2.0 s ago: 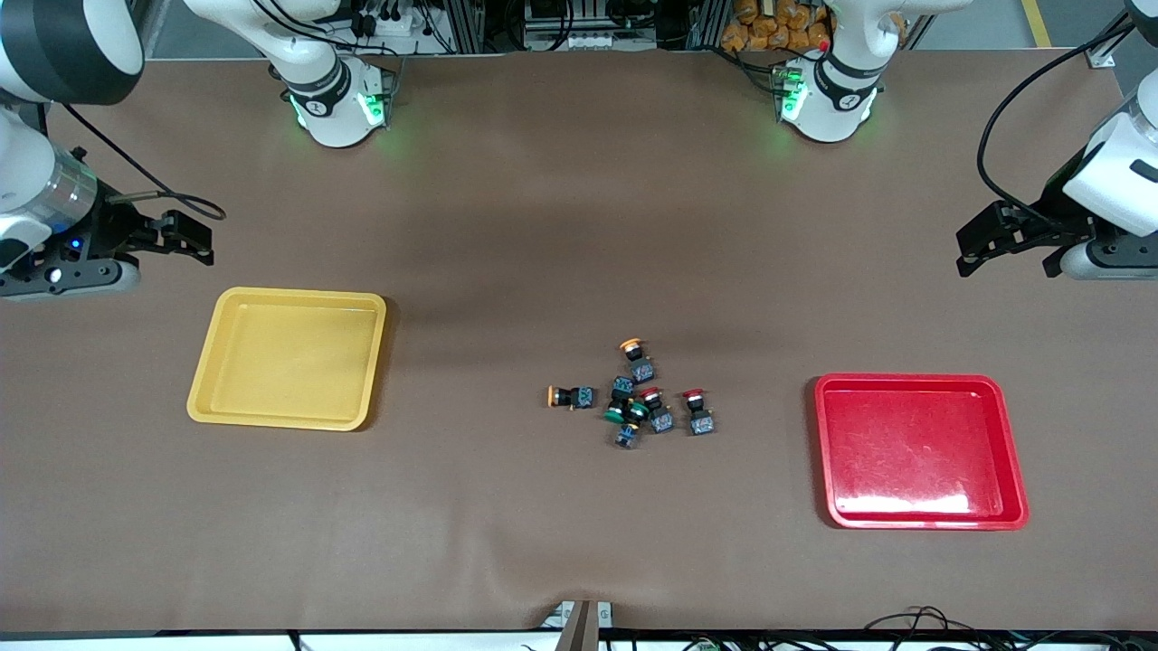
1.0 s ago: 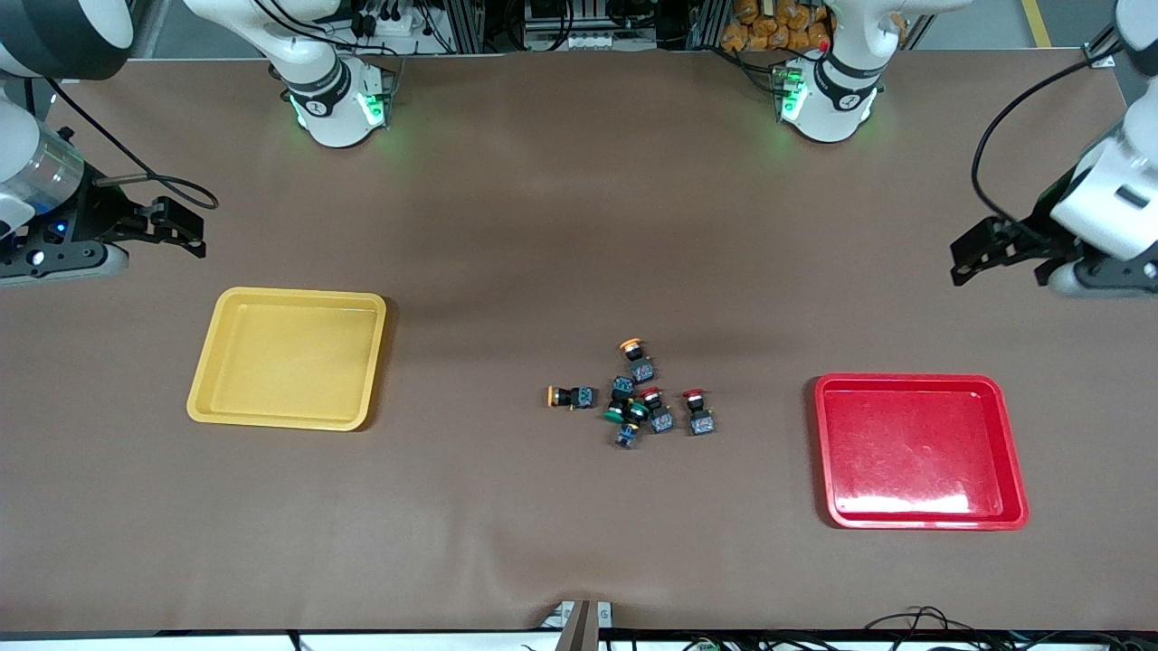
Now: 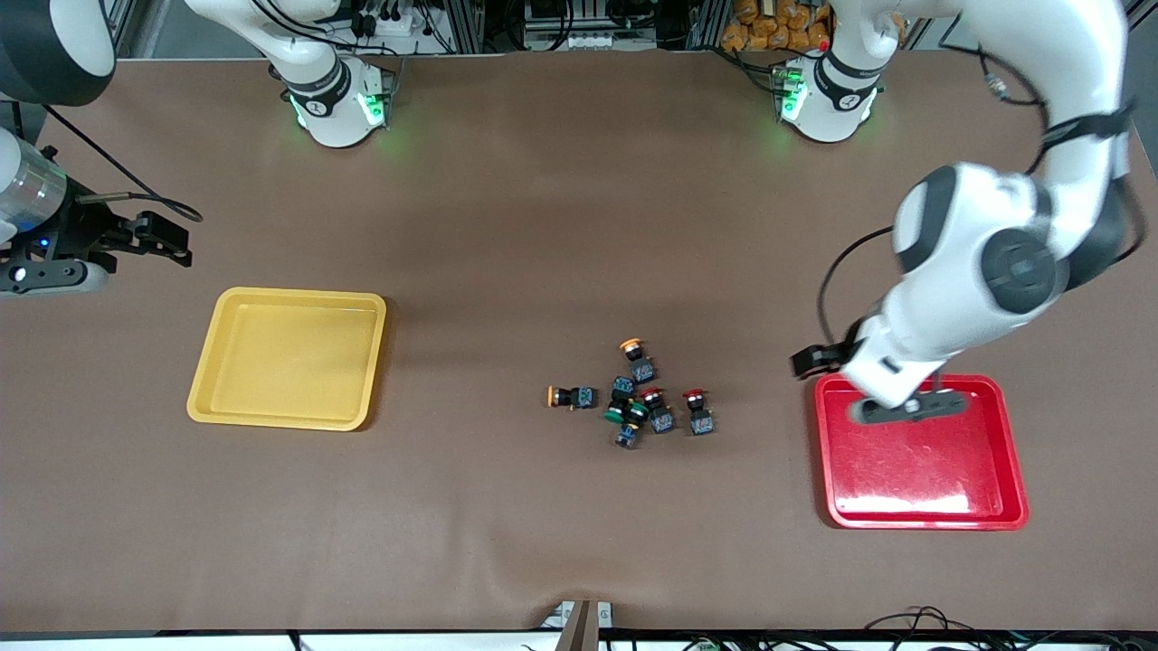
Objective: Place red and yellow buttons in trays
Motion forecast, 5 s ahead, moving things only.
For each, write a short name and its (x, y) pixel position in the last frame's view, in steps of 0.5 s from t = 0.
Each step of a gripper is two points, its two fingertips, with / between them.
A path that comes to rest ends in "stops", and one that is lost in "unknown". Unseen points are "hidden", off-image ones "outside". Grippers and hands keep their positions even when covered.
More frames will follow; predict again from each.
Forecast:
red push button: (698, 412) (698, 412) (698, 412) (698, 412) (698, 415) (697, 421) (719, 430) (764, 440) (839, 442) (913, 444) (941, 447)
robot's left gripper: (804, 373)/(863, 367) (709, 412)/(760, 400) (681, 426)/(728, 415) (682, 424)/(729, 415) (682, 421)/(719, 415) (695, 429)/(716, 425) (714, 448)/(736, 443) (767, 458)/(790, 454) (847, 465)/(871, 464) (917, 457)/(941, 459) (929, 452)/(952, 456)
robot's right gripper: (119, 266)/(188, 260) (116, 268)/(185, 262) (118, 269)/(187, 263) (122, 272)/(189, 269) (132, 274)/(198, 273) (158, 270)/(219, 279) (262, 278)/(301, 309) (430, 326)/(452, 373) (521, 373)/(532, 421) (545, 382)/(554, 427) (561, 372)/(571, 414)

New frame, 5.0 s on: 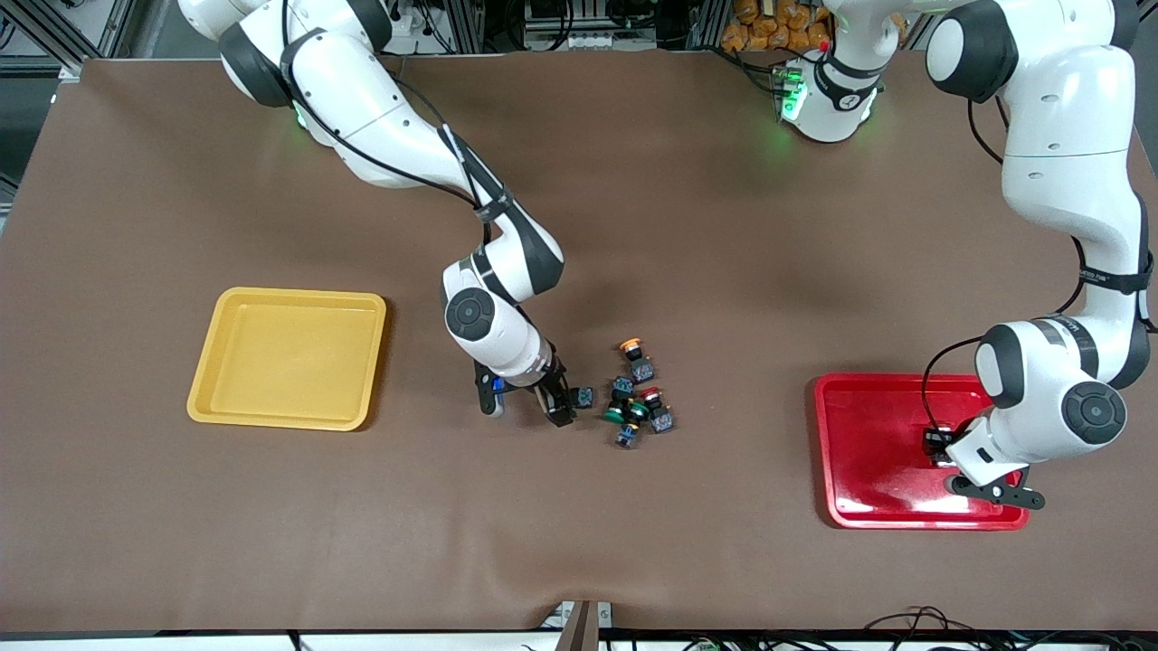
red push button: (657, 411) (657, 411) (657, 411) (657, 411) (657, 411) (657, 411) (657, 411) (657, 411) (677, 421) (702, 433) (799, 443)
yellow push button: (572, 396) (568, 401) (545, 401) (403, 394) (282, 384) (264, 369) (264, 369) hidden hidden (264, 369) (264, 369)
robot's left gripper: (928, 452)/(952, 457) (914, 455)/(962, 464) (920, 463)/(976, 474) (881, 474)/(935, 476) (765, 463)/(816, 454) (684, 432)/(732, 419) (653, 424)/(698, 410) (646, 420)/(687, 408) (661, 424)/(681, 417) (706, 448)/(727, 441) (801, 461)/(824, 457)
robot's right gripper: (561, 373)/(571, 414) (558, 398)/(562, 412) (531, 399)/(537, 414) (374, 405)/(386, 416) (259, 385)/(273, 389) (231, 362)/(264, 371) (265, 375)/(307, 390) (334, 380)/(373, 404) (386, 381)/(424, 408) (487, 366)/(529, 386) (566, 360)/(616, 365)

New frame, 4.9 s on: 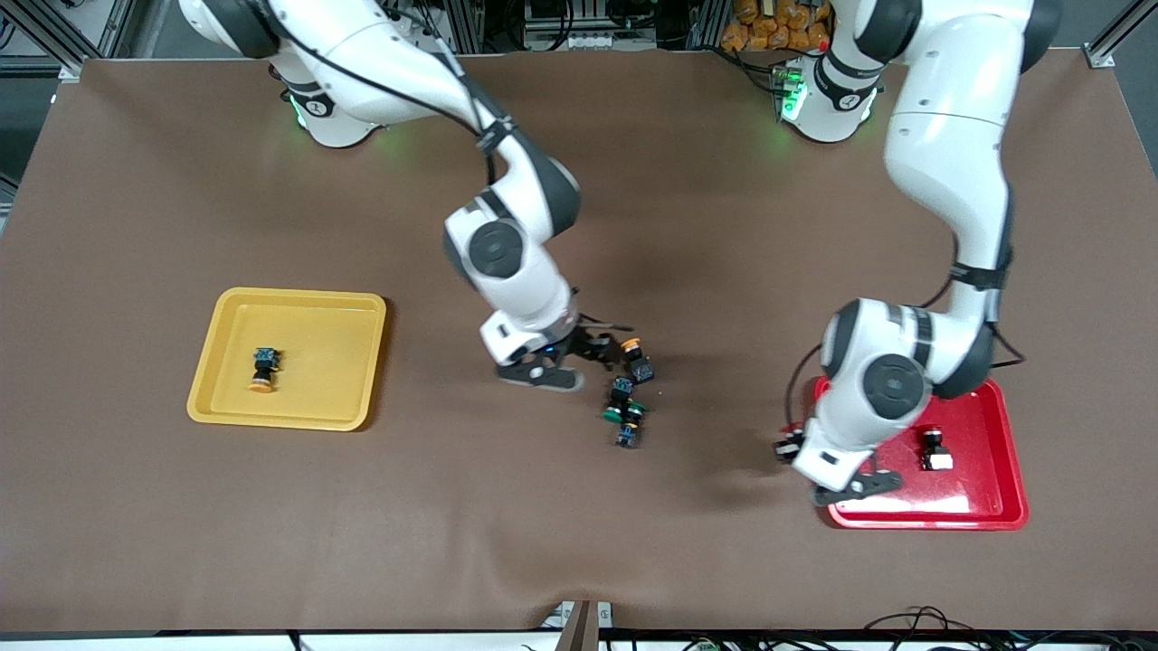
red push button: (791, 443) (866, 445) (892, 441) stops
yellow push button: (637, 360) (637, 360) (637, 360) (635, 362) (635, 362) (627, 376) (494, 438) (328, 433) (289, 385) (288, 363) (288, 362)
robot's left gripper: (791, 460)/(813, 455) (861, 458)/(885, 459) (884, 449)/(908, 453) (884, 448)/(907, 452) (874, 446)/(922, 454) (875, 457)/(930, 464) (916, 444)/(979, 445) (958, 373)/(1030, 372) (980, 327)/(1057, 324) (976, 323)/(1053, 322) (984, 313)/(1063, 311)
robot's right gripper: (558, 359)/(607, 366) (598, 370)/(646, 365) (611, 363)/(659, 358) (622, 366)/(645, 363) (624, 365)/(645, 363) (627, 374)/(648, 376) (490, 430)/(511, 439) (323, 427)/(343, 433) (269, 378)/(290, 381) (259, 375)/(305, 379) (200, 390)/(255, 393)

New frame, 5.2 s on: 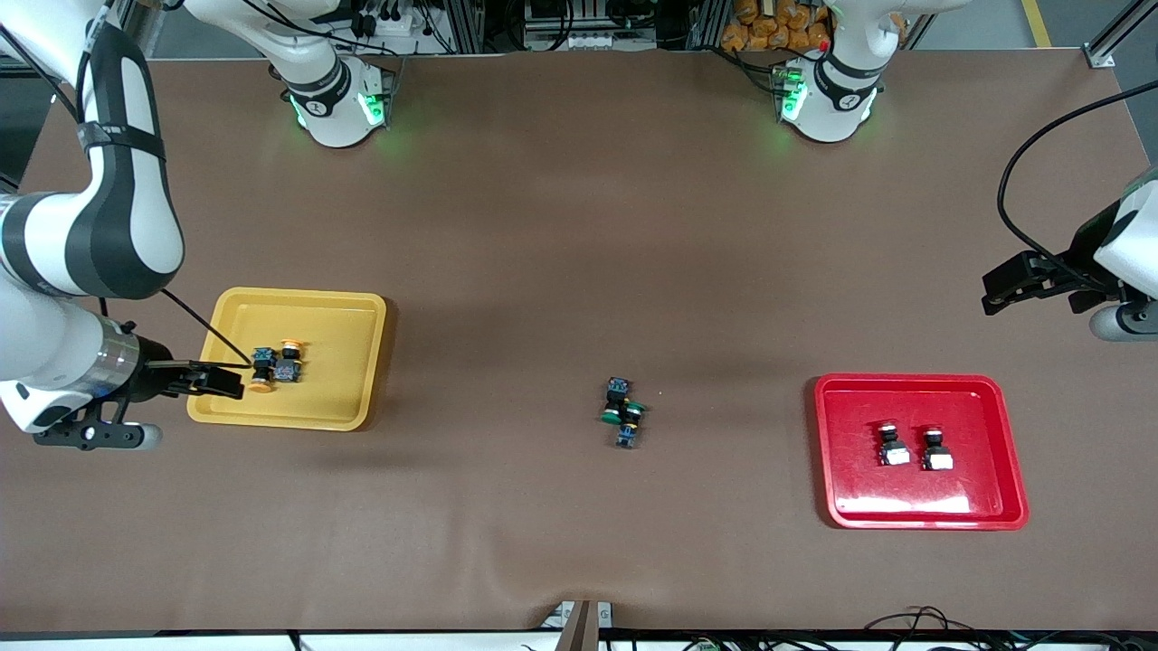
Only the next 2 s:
robot's right gripper: (179, 390)/(238, 391) (160, 363)/(225, 362) (157, 323)/(223, 321) (116, 313)/(184, 310) (89, 269)/(166, 265)

